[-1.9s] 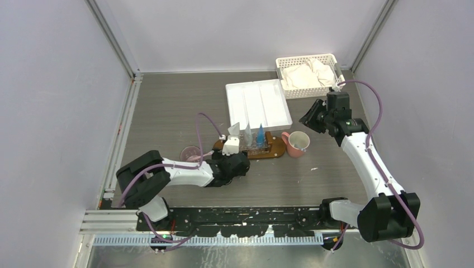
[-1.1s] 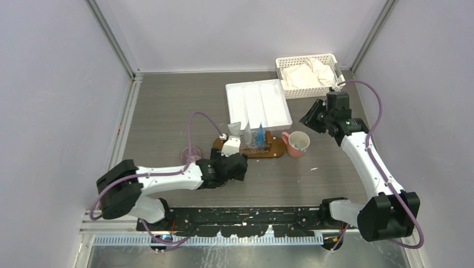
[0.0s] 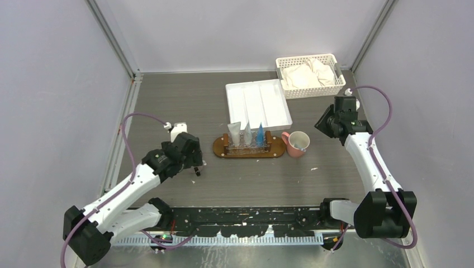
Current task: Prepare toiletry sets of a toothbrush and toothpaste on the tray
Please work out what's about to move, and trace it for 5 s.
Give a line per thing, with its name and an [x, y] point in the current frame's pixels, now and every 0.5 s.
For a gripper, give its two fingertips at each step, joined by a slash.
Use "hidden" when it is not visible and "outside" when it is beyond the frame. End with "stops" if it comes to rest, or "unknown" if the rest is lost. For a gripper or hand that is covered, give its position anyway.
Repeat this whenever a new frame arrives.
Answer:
translucent purple mug: [193, 159] [193, 158] [193, 158] [196, 158] [198, 156] [197, 155] [198, 152] [201, 140] [206, 138] [210, 138] [212, 137]
salmon pink mug: [297, 144] [297, 144] [297, 144] [297, 144] [297, 144] [296, 144] [296, 143] [298, 140] [296, 131] stops
pink toothbrush: [197, 162] [197, 163] [197, 162] [200, 161] [201, 159] [201, 158] [202, 155] [205, 143] [208, 141] [211, 141] [212, 140]
robot's left gripper: [178, 160]/[198, 158] [174, 157]/[192, 153] [180, 160]/[190, 157] [184, 160]/[187, 159] [186, 156]/[187, 156] [185, 154]/[187, 154] [186, 152]/[188, 152] [189, 137]/[191, 137] [195, 138]/[197, 138] [200, 139]/[201, 138] [202, 137]/[204, 136]
robot's right gripper: [316, 126]/[321, 129] [314, 129]/[319, 133] [314, 134]/[318, 137] [314, 133]/[320, 136] [312, 137]/[318, 141] [304, 142]/[310, 145] [305, 147]/[307, 148] [308, 140]/[310, 141] [307, 135]/[308, 136] stops

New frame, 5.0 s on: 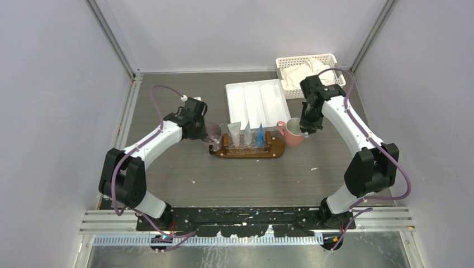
salmon pink mug: [293, 132] [292, 132] [286, 136] [284, 139] stops
robot's right gripper: [305, 133]/[306, 134] [304, 133]/[306, 134] [297, 137]/[299, 138] [295, 140]/[297, 141] [294, 141]/[296, 142] [291, 143]/[292, 144] [292, 148]/[293, 149] [290, 148]/[292, 149] [289, 144]/[290, 145] stops

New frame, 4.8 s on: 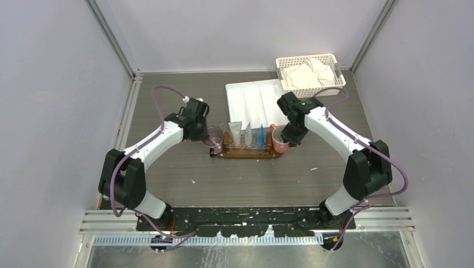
translucent purple mug: [214, 139] [214, 139] [215, 139] [215, 139] [215, 139] [214, 139] [198, 146] [182, 151] stops
pink toothbrush: [214, 141] [214, 142] [215, 142] [217, 142] [217, 142] [215, 141] [190, 142] [160, 141] [156, 142] stops
robot's left gripper: [203, 139]/[207, 138] [204, 138]/[207, 138] [204, 138]/[208, 137] [204, 137]/[209, 137] [204, 136]/[209, 135] [203, 134]/[209, 133] [200, 131]/[207, 130] [203, 136]/[208, 136] [179, 137]/[192, 133] [170, 155]/[182, 150] [163, 154]/[176, 147]
robot's right gripper: [287, 143]/[291, 146] [284, 141]/[290, 146] [283, 138]/[292, 145] [283, 137]/[293, 144] [284, 137]/[293, 145] [286, 134]/[296, 142] [292, 129]/[301, 137] [290, 129]/[299, 137] [287, 130]/[297, 138] [283, 136]/[293, 143] [284, 137]/[295, 143]

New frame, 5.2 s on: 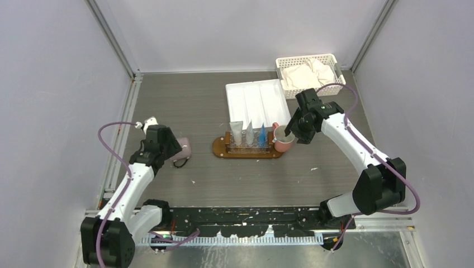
translucent purple mug: [179, 150] [179, 141] [176, 141] [177, 150] [184, 150] [192, 150] [196, 147] stops
salmon pink mug: [284, 138] [284, 138] [285, 139] [294, 138] [300, 143] stops
robot's left gripper: [165, 153]/[177, 146] [172, 151]/[182, 146] [175, 147]/[180, 145] [179, 138]/[180, 137] [192, 142]/[193, 141] [199, 142]/[200, 142] [206, 140]/[208, 140] [197, 133]/[206, 132] [156, 147]/[170, 139] [157, 143]/[169, 136] [153, 140]/[164, 132]
robot's right gripper: [287, 135]/[298, 141] [289, 138]/[298, 142] [294, 141]/[295, 142] [306, 139]/[308, 139] [311, 147]/[313, 148] [307, 146]/[308, 146] [308, 144]/[310, 145] [306, 139]/[317, 144] [307, 130]/[318, 136] [288, 139]/[298, 142] [285, 145]/[295, 148]

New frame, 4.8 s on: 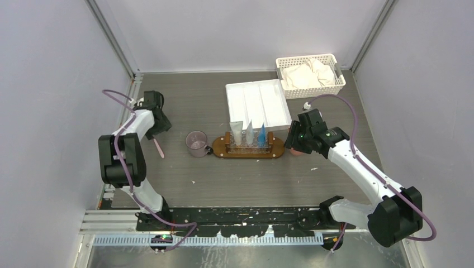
pink toothbrush: [156, 142] [156, 142] [157, 142] [166, 142] [168, 145] [167, 145] [167, 145] [168, 143] [170, 139] [173, 134] [181, 134]
robot's left gripper: [154, 137]/[165, 130] [152, 140]/[161, 133] [152, 133]/[153, 132] [168, 127]/[168, 127] [168, 119]/[175, 117] [160, 138]/[167, 135] [161, 140]/[168, 137] [162, 140]/[166, 138] [164, 140]/[164, 139] [167, 121]/[168, 121] [184, 108]/[185, 108]

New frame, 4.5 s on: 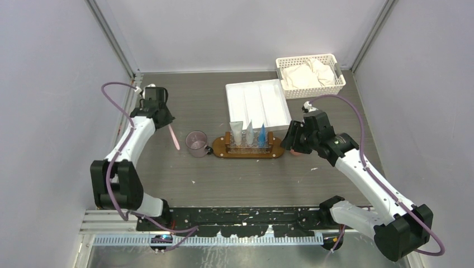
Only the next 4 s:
pink toothbrush: [173, 134] [181, 134] [189, 134] [198, 135] stops
robot's left gripper: [167, 122]/[168, 121] [184, 108]/[184, 108] [196, 115]/[197, 115] [193, 123]/[198, 123] [166, 123]/[190, 119] [150, 125]/[171, 118] [157, 125]/[177, 120] [158, 115]/[179, 112] [158, 142]/[178, 138]
robot's right gripper: [281, 145]/[292, 147] [281, 145]/[291, 147] [280, 146]/[290, 148] [279, 146]/[290, 149] [296, 123]/[317, 129] [333, 115]/[351, 129] [327, 116]/[345, 127] [336, 111]/[354, 123] [330, 129]/[347, 141]

